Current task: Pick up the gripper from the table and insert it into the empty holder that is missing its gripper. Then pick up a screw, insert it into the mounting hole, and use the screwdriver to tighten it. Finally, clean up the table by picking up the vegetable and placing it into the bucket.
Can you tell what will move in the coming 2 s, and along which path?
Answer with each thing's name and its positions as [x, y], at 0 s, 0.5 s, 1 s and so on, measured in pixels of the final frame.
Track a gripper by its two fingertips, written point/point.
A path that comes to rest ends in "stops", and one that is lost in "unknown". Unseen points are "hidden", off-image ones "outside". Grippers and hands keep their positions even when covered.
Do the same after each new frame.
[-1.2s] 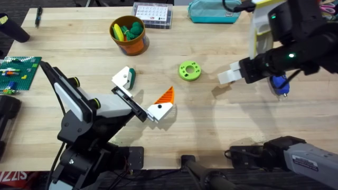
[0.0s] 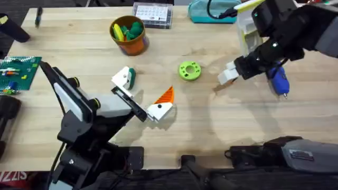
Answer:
right gripper: [219, 80]/[222, 84] [223, 79]/[225, 84] [225, 74]/[228, 82] stops

